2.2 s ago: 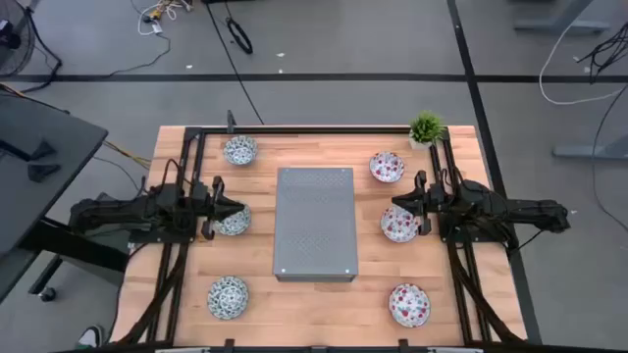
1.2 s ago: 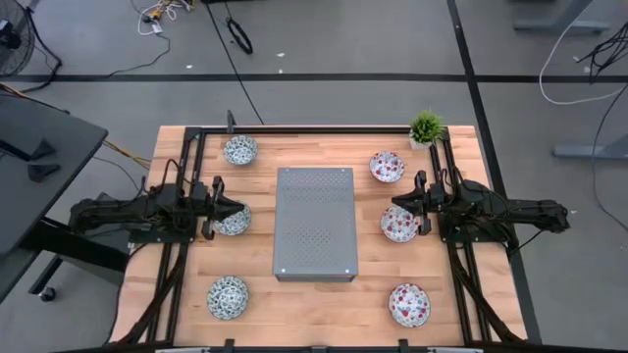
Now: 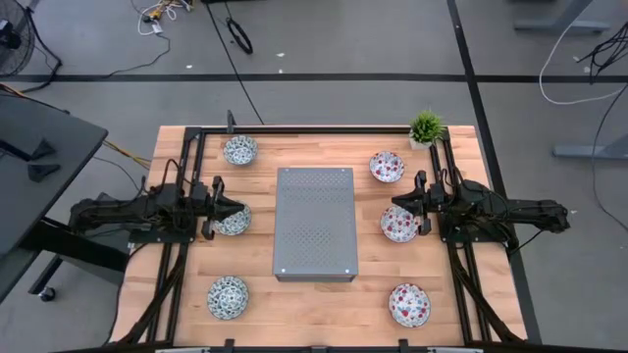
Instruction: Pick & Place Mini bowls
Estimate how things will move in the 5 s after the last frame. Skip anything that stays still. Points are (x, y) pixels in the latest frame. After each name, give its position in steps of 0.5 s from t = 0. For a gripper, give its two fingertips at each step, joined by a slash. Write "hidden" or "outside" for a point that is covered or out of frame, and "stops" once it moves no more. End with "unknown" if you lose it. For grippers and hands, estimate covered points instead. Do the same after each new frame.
robot's right gripper: (393, 201)/(393, 199) (393, 201)/(393, 199) (393, 201)/(393, 199) (393, 201)/(393, 199) (393, 201)/(393, 199) (398, 195)/(398, 193) (420, 183)/(420, 181) (466, 161)/(465, 159) (505, 144)/(504, 144) (555, 118)/(555, 118) (581, 75)/(581, 75)

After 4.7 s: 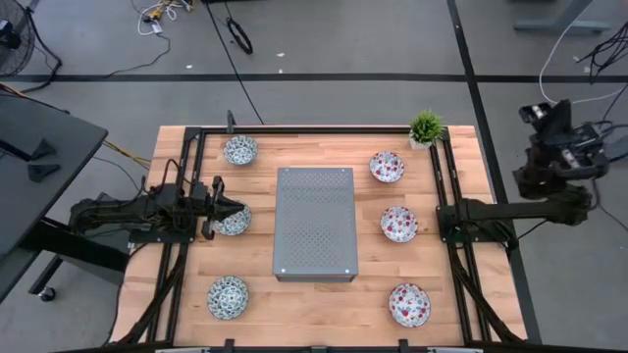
robot's right gripper: (568, 100)/(568, 100) (588, 59)/(588, 59) (558, 43)/(558, 43) (482, 81)/(482, 81) (442, 95)/(442, 95) (431, 76)/(431, 76) (424, 77)/(424, 77) (413, 102)/(413, 102) (402, 132)/(402, 132) (397, 158)/(397, 157) (391, 170)/(391, 169)

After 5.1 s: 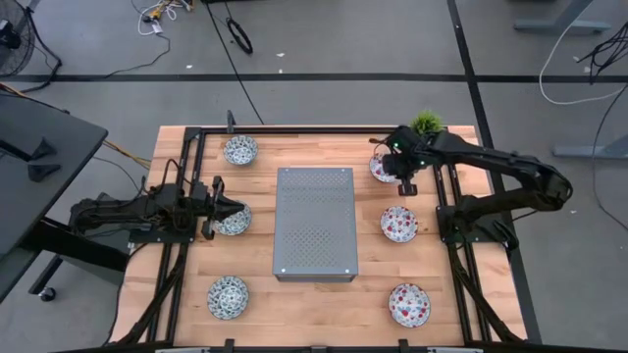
red floral mini bowl: (387, 167) (387, 167) (387, 167) hidden hidden hidden hidden (385, 123) (375, 123) (356, 129) (331, 137)
robot's right gripper: (391, 173)/(391, 171) (386, 181)/(384, 172) (379, 184)/(380, 174) (379, 181)/(380, 173) (380, 177)/(380, 176) (382, 176)/(382, 176) (388, 171)/(388, 171) (384, 148)/(384, 148) (377, 140)/(377, 140) (364, 151)/(364, 151) (342, 157)/(342, 157)

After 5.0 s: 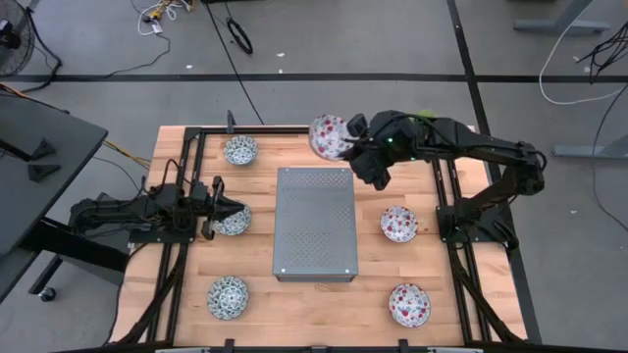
red floral mini bowl: (331, 137) (319, 163) (317, 181) stops
robot's right gripper: (342, 157)/(342, 157) (334, 178)/(334, 178) (334, 195)/(334, 195) (328, 197)/(328, 197) (326, 197)/(326, 197) (328, 199)/(328, 199) (327, 201)/(326, 200) (329, 203)/(324, 196) (334, 197)/(329, 186) (354, 194)/(351, 183) (380, 210)/(377, 200)

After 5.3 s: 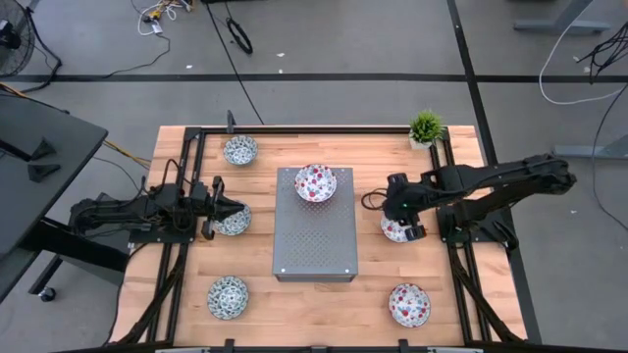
robot's right gripper: (391, 218)/(388, 208) (400, 232)/(395, 222) (402, 243)/(398, 234) (403, 248)/(401, 238) (401, 246)/(400, 236) (403, 245)/(403, 236) (399, 249)/(397, 239) (399, 247)/(398, 240) (398, 243)/(398, 242) (397, 243)/(397, 242) (394, 238)/(394, 238)

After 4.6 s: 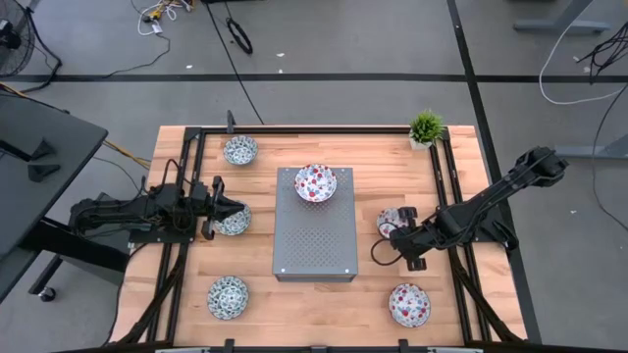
red floral mini bowl: (395, 225) (394, 218) (396, 203) (395, 181) (387, 159) (366, 144) (341, 140) (326, 160) (317, 175) stops
robot's right gripper: (395, 243)/(395, 243) (395, 236)/(395, 236) (397, 223)/(397, 223) (399, 206)/(399, 206) (392, 177)/(392, 177) (370, 160)/(370, 160) (349, 160)/(349, 160) (339, 178)/(339, 178) (333, 191)/(333, 191) stops

